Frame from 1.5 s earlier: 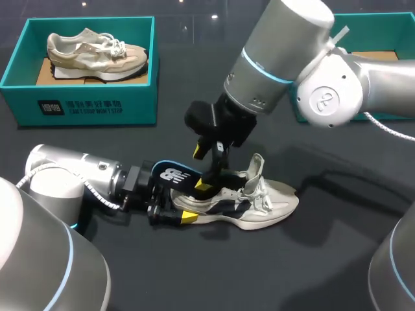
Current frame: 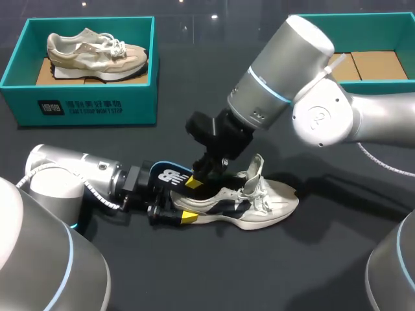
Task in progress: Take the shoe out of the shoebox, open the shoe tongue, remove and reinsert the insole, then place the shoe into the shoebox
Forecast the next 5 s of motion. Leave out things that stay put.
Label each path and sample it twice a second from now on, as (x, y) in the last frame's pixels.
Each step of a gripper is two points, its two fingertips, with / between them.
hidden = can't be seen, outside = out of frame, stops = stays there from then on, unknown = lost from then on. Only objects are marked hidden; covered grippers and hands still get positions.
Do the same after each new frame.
black and blue insole: (202, 185) (187, 171) (172, 158) (182, 149) (201, 135) (231, 125) (255, 126) (282, 127) (301, 134) (297, 148) (300, 152)
robot's right gripper: (188, 187)/(188, 186) (175, 178)/(175, 176) (155, 159)/(155, 157) (167, 153)/(167, 151) (184, 124)/(184, 123) (207, 114)/(207, 113) (245, 111)/(245, 109) (270, 113)/(270, 112) (292, 121)/(292, 120) (289, 132)/(288, 131) (296, 141)/(295, 139)

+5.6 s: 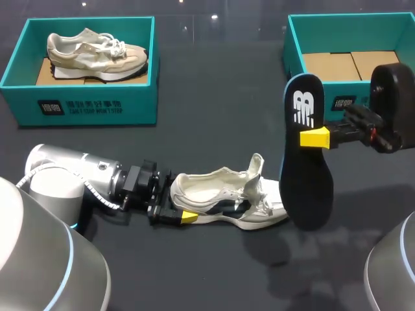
robot's left gripper: (203, 190)/(197, 216) (196, 188)/(192, 217) (184, 186)/(178, 217) (178, 181)/(174, 211) (177, 172)/(174, 202) (179, 170)/(178, 199) (181, 172)/(176, 201) (193, 157)/(188, 187) (210, 149)/(206, 177) (219, 153)/(216, 181) (224, 173)/(223, 185)

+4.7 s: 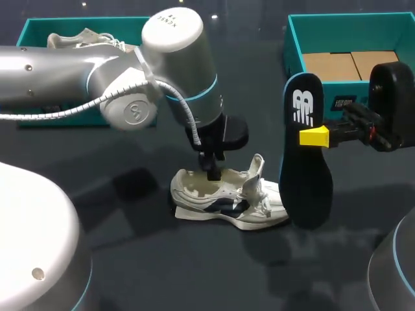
white sneaker with black logo: (234, 197) (234, 197) (234, 197) (231, 194) (224, 185) (211, 183) (210, 187) (210, 191) (211, 198) (214, 201) (217, 203)
robot's left gripper: (221, 161)/(219, 181) (225, 175)/(224, 188) (227, 178)/(226, 190) (225, 183)/(225, 184) (222, 171)/(222, 172) (215, 170)/(214, 171) (218, 173)/(217, 173) (218, 180)/(217, 180) (220, 190)/(219, 190) (224, 194)/(224, 194) (234, 195)/(227, 195)

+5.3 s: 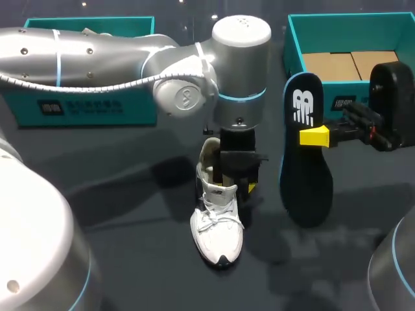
black and blue insole: (306, 152) (306, 152) (306, 152) (306, 152) (307, 143) (310, 121) (304, 110) (295, 102) (287, 94) (271, 90) (264, 88)
robot's left gripper: (246, 189)/(223, 189) (253, 157)/(216, 164) (233, 139)/(199, 154) (229, 117)/(201, 137) (214, 95)/(197, 120) (193, 82)/(192, 112) (192, 83)/(192, 113) (192, 83)/(192, 113) (192, 83)/(192, 113) (202, 82)/(201, 111) (209, 76)/(209, 105)
robot's right gripper: (298, 138)/(297, 137) (298, 138)/(297, 137) (298, 138)/(297, 137) (298, 138)/(297, 137) (302, 135)/(301, 134) (303, 101)/(302, 101) (293, 85)/(292, 85) (283, 80)/(282, 80) (272, 71)/(271, 72) (257, 71)/(257, 72) (249, 69)/(249, 70)

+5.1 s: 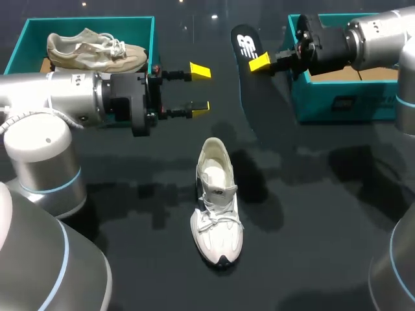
black and blue insole: (263, 88) (247, 87) (243, 90) (244, 92) (244, 92) (244, 91) (232, 90) (218, 87) (204, 82) (195, 76) (192, 66)
robot's left gripper: (211, 77)/(210, 105) (229, 75)/(227, 103) (237, 80)/(235, 98) (238, 87)/(236, 97) (240, 89)/(239, 96) (241, 91)/(241, 93) (237, 91)/(237, 93) (210, 91)/(210, 93) (200, 89)/(199, 91) (191, 78)/(191, 80) (191, 67)/(191, 69)
robot's right gripper: (249, 66)/(249, 67) (234, 61)/(234, 63) (230, 71)/(230, 72) (231, 71)/(231, 73) (230, 72)/(230, 73) (230, 72)/(230, 73) (232, 64)/(233, 77) (254, 64)/(253, 90) (255, 64)/(254, 90) (280, 69)/(278, 94) (286, 67)/(285, 93)

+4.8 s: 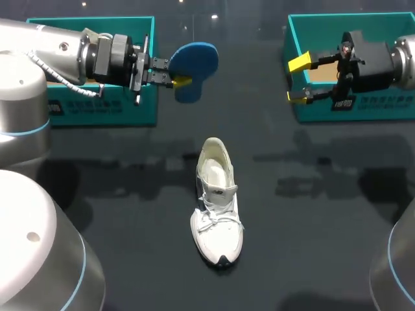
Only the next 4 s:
black and blue insole: (193, 69) (191, 61) (196, 71) (198, 81) (202, 92) (207, 102) (211, 106) (215, 108) (216, 108)
robot's left gripper: (192, 76)/(192, 78) (191, 67)/(190, 68) (196, 73)/(196, 74) (199, 79)/(199, 79) (204, 87)/(204, 86) (208, 92)/(208, 91) (215, 95)/(214, 94) stops
robot's right gripper: (288, 69)/(287, 95) (284, 67)/(283, 92) (283, 67)/(282, 93) (283, 67)/(282, 93) (283, 67)/(282, 93) (283, 67)/(282, 93) (281, 65)/(286, 88) (275, 43)/(294, 65) (246, 29)/(280, 45)

